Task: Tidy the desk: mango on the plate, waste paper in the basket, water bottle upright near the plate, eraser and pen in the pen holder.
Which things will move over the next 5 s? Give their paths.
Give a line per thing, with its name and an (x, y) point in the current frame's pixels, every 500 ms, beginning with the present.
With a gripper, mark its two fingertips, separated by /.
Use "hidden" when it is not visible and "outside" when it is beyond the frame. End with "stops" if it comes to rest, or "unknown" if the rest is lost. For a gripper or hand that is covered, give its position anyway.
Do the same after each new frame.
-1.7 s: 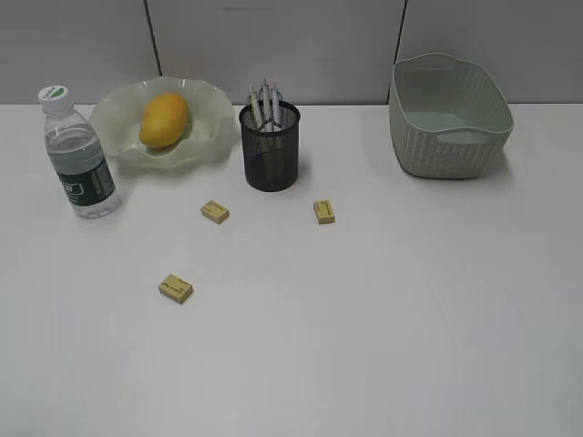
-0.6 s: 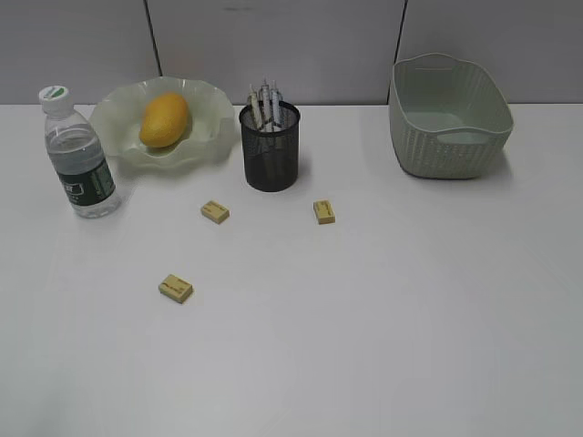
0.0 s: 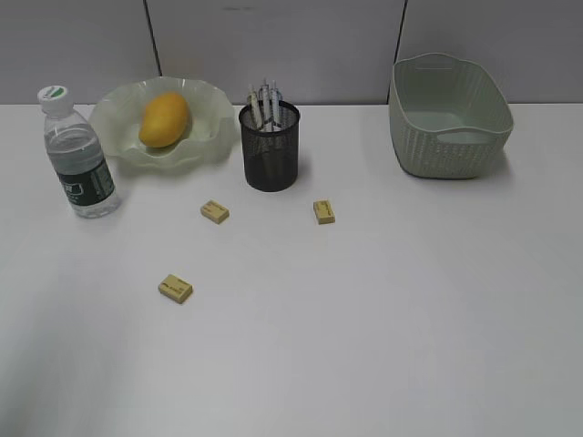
yellow eraser: (176, 289) (176, 289) (176, 289) (176, 289) (176, 289) (176, 289) (170, 287) (171, 266) (208, 163) (253, 50) hidden
robot's left gripper: outside (3, 166)/(57, 174) (92, 246)/(139, 261) (120, 253)/(164, 270) (139, 274)/(180, 294) (156, 265)/(194, 283) (159, 280)/(186, 294) (161, 278)/(182, 288) (215, 104)/(238, 110) (249, 46)/(271, 51) (262, 92)/(283, 96)

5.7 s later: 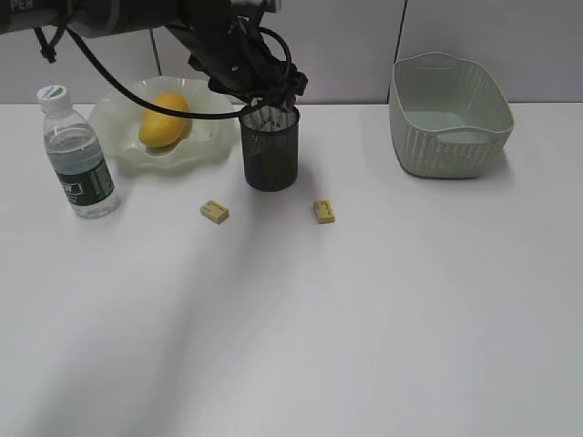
robot's left gripper: (256, 97)/(290, 105) (225, 52)/(266, 62) (185, 75)/(226, 88) (140, 99)/(181, 115) (28, 204)/(70, 223) outside outside stops
robot's right gripper: outside outside outside outside outside outside outside outside outside (509, 303)/(558, 284) (383, 229)/(423, 216)

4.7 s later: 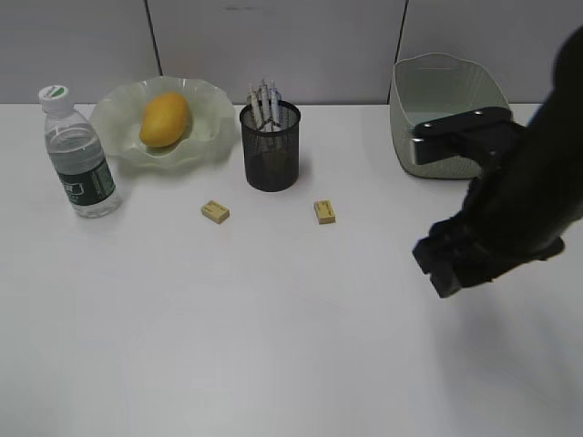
yellow eraser: (324, 212) (324, 212) (324, 212) (324, 212) (324, 212) (326, 213) (328, 189) hidden hidden hidden hidden
robot's right gripper: (444, 286)/(489, 271) (352, 194)/(387, 183) (327, 194)/(360, 187) (310, 203)/(342, 197) (310, 210)/(340, 204) (313, 216)/(334, 212) (317, 199)/(332, 196) (306, 91)/(323, 90) (272, 68)/(287, 68) (260, 99)/(294, 99) (266, 114)/(303, 112)

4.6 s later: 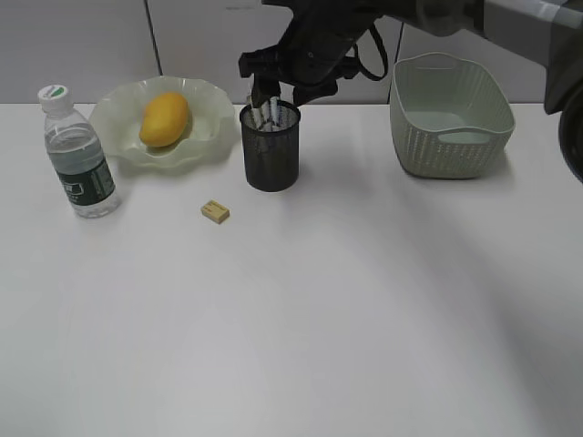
robot's left gripper: outside outside outside outside outside outside outside outside outside outside (25, 180)/(66, 190)
robot's right gripper: (259, 99)/(295, 99) (276, 113)/(312, 110) (306, 107)/(345, 99) (360, 149)/(401, 138) (446, 234)/(490, 217) (534, 308)/(580, 282) outside outside outside stops

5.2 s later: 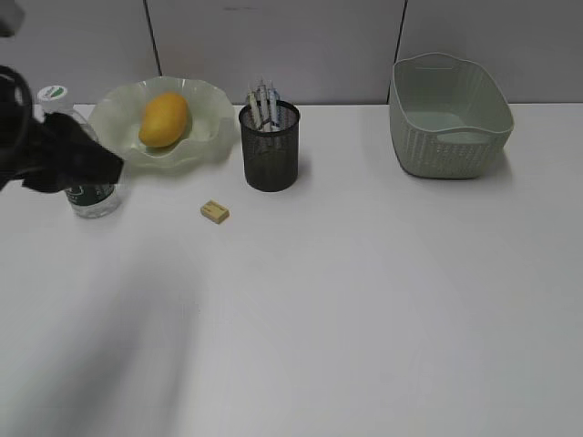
yellow eraser: (215, 212) (215, 212) (215, 212) hidden hidden (211, 211) (202, 193) (216, 99) (240, 97) (262, 119) hidden
robot's left gripper: (70, 161)/(109, 171) (162, 152)/(203, 171) (189, 181)/(222, 201) (201, 198)/(231, 218) (205, 202)/(234, 220) (209, 206)/(224, 215) (200, 196)/(217, 205) (212, 80)/(233, 86) (248, 63)/(268, 68) (243, 82)/(278, 91) (239, 67)/(278, 77)

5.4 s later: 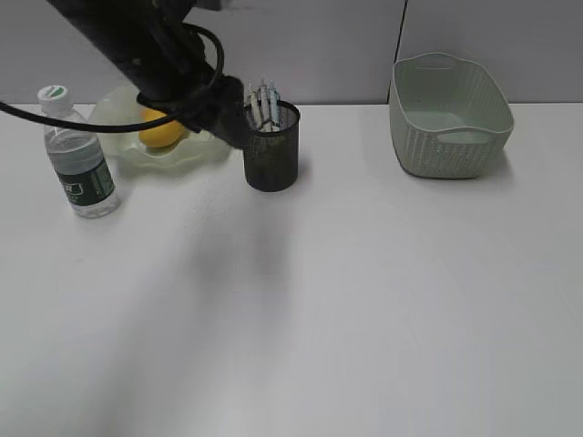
robot's left gripper: (203, 128)/(240, 142) (142, 169)/(184, 185) (40, 221)/(84, 245) outside outside stops

